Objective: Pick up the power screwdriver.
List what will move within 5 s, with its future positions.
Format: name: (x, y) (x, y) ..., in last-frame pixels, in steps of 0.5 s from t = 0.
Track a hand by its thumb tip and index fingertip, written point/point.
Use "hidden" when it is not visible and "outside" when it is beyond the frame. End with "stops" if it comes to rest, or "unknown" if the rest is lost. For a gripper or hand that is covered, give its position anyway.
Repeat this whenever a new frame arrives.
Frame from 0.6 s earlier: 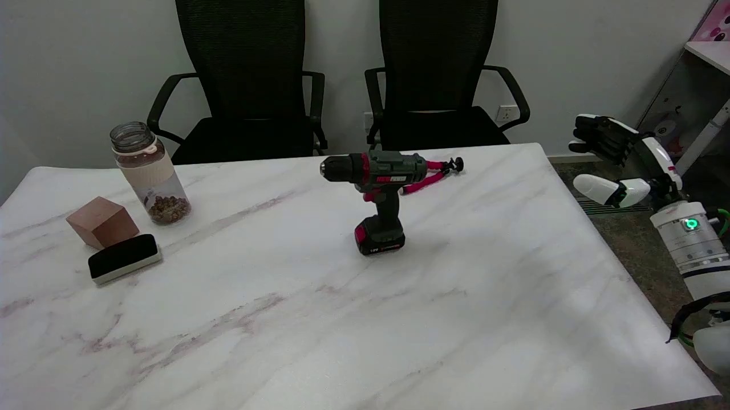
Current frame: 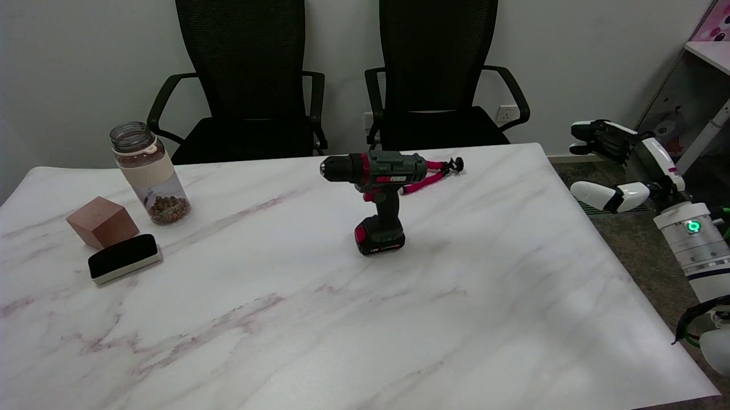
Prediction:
black and white robot hand: (573, 188)/(573, 126) (533, 204)/(524, 143) (494, 220)/(476, 161) (464, 220)/(436, 162) (444, 222)/(408, 167) (428, 218)/(387, 173) (412, 216)/(378, 181) (397, 214)/(368, 188) (383, 212)/(360, 193) (376, 206)/(355, 190) (378, 204)/(354, 187)

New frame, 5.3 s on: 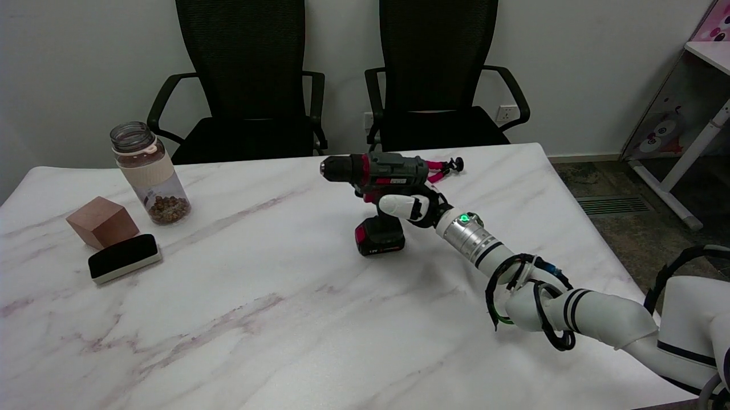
black and red power screwdriver: (376, 197) (376, 197) (379, 202) (377, 196) (376, 197) (377, 195) (377, 193) (373, 181) (363, 152) (351, 124) (337, 114)
black and white robot hand: (381, 203)/(355, 186) (388, 208)/(356, 189) (375, 206)/(357, 194) (365, 204)/(356, 192) (361, 198)/(356, 187) (359, 196)/(356, 185) (357, 193)/(357, 183) (350, 182)/(352, 169) (340, 154)/(341, 139) (326, 128)/(327, 112) (311, 120)/(311, 103)

